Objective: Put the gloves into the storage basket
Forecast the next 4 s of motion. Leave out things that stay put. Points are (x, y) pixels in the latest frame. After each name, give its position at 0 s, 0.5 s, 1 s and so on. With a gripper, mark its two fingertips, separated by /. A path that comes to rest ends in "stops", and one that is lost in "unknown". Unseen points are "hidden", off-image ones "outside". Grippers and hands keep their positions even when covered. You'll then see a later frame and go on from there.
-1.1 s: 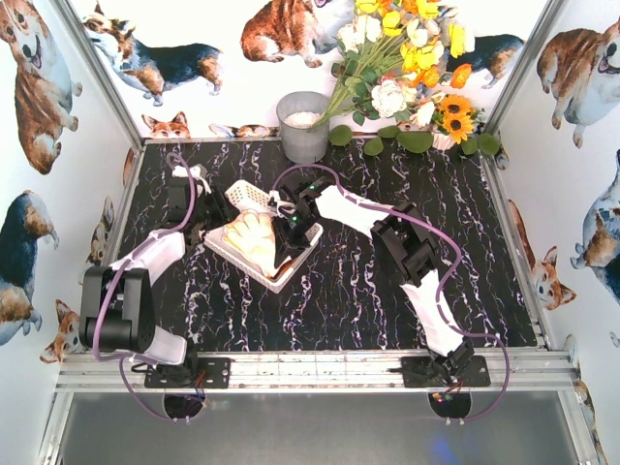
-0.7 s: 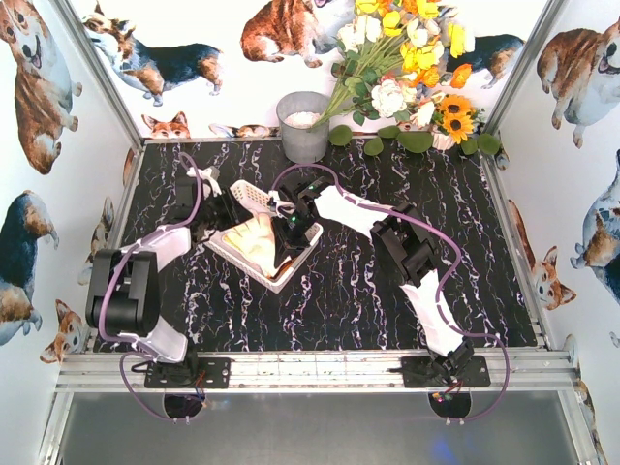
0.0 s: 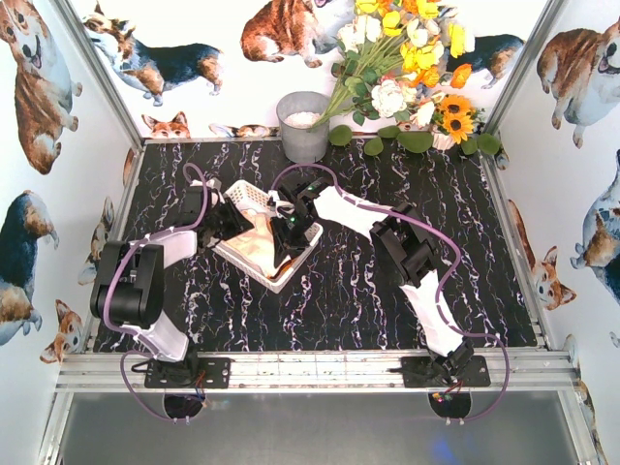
robot's left gripper: (250, 228)/(253, 226) (247, 224)/(251, 222) (251, 215)/(256, 212) (276, 243)/(279, 242) (274, 255)/(276, 255) (275, 253)/(278, 252) (261, 227)/(278, 225) (187, 209)/(216, 198) (158, 243)/(187, 230)
robot's right gripper: (276, 266)/(278, 266) (277, 252)/(291, 250) (281, 244)/(295, 243) (283, 242)/(290, 241) (283, 242)/(286, 242) (278, 232)/(282, 232) (284, 222)/(300, 220) (373, 210)/(402, 215) (426, 230)/(456, 242)

